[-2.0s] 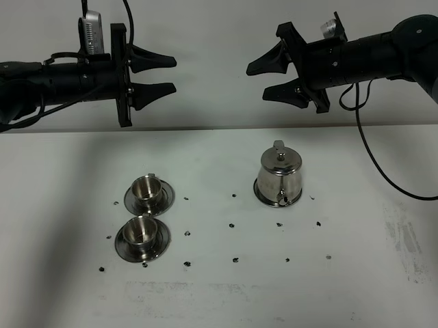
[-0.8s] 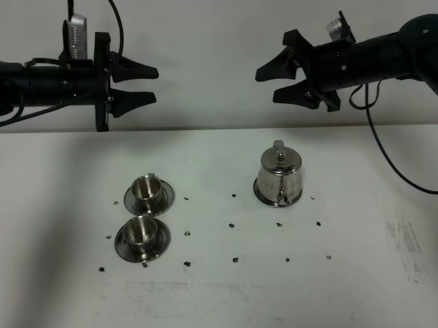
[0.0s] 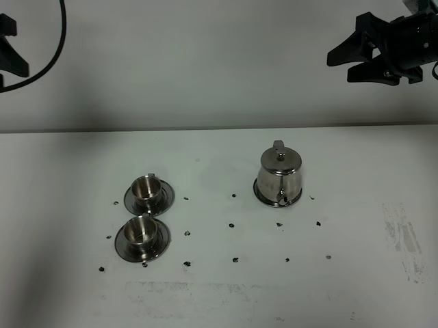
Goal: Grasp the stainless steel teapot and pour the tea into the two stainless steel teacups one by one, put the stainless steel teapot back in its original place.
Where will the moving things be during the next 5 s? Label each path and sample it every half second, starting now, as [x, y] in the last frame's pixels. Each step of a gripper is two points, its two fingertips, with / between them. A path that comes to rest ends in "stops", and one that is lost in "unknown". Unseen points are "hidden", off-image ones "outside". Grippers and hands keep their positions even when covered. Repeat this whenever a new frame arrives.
right gripper: [328, 60]/[348, 77] [345, 51]/[369, 63] [367, 28]/[395, 37] [379, 18]/[410, 27] [389, 17]/[422, 25] [393, 15]/[427, 23] [395, 15]/[430, 22] [393, 16]/[428, 23] [391, 17]/[426, 24] [349, 56]/[381, 58] [295, 83]/[324, 83]

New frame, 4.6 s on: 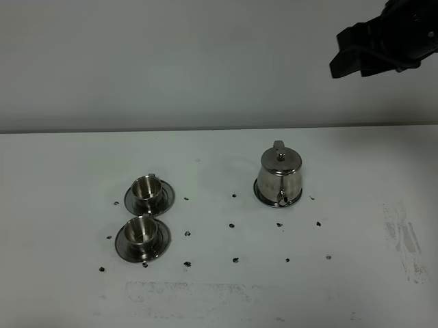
right gripper: [332, 71]/[362, 71] [281, 87]/[309, 87] [246, 72]/[264, 72] [253, 99]/[265, 98] [250, 126]/[261, 124] [248, 139]/[259, 137] [249, 138]/[261, 136] [269, 118]/[278, 117] [293, 117]/[301, 115] [289, 136]/[297, 133] [283, 147]/[291, 143]

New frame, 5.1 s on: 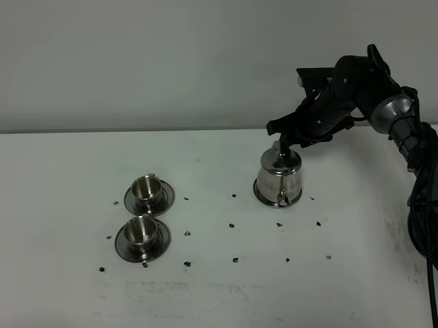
stainless steel teapot: [279, 177] [273, 182] [270, 186] [268, 189] stops
right gripper: [282, 149]/[290, 144] [263, 149]/[271, 146] [243, 157]/[252, 153] [231, 151]/[241, 147] [202, 148]/[211, 145] [177, 170]/[184, 168] [194, 191]/[201, 187] [186, 195]/[194, 191] [178, 198]/[185, 195] [176, 200]/[183, 197] [180, 192]/[187, 190]

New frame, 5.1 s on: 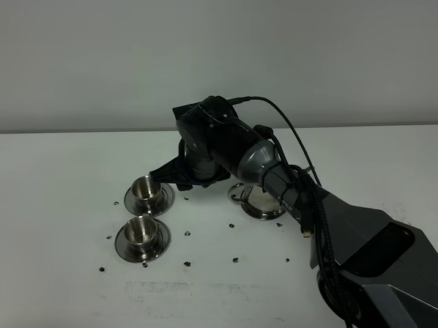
right gripper: [181, 189]/[189, 187] [185, 189]/[192, 188] [181, 191]/[188, 190] [176, 195]/[184, 193] [175, 199]/[183, 197] [178, 201]/[186, 200] [184, 204]/[192, 203] [192, 212]/[201, 211] [194, 199]/[203, 198] [198, 197]/[206, 196] [197, 199]/[206, 199]

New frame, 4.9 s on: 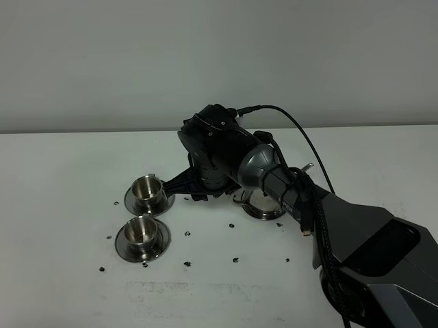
right gripper: [196, 200]/[205, 200] [202, 199]/[211, 199] [207, 197]/[217, 198] [213, 215]/[223, 218] [224, 221]/[235, 225] [228, 221]/[239, 225] [232, 221]/[243, 225] [230, 201]/[240, 205] [239, 149]/[246, 148] [288, 181]/[315, 173] [262, 203]/[290, 199]

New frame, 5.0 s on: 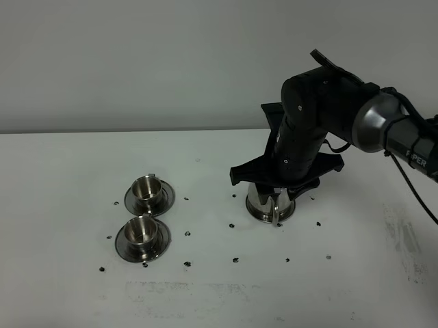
right gripper: [263, 203]/[291, 199] [258, 203]/[286, 199] [256, 201]/[283, 198] [258, 198]/[285, 195] [256, 202]/[283, 199] [235, 209]/[264, 205] [218, 223]/[245, 218] [226, 224]/[253, 219] [235, 225]/[262, 219] [242, 228]/[269, 221] [245, 231]/[272, 225]

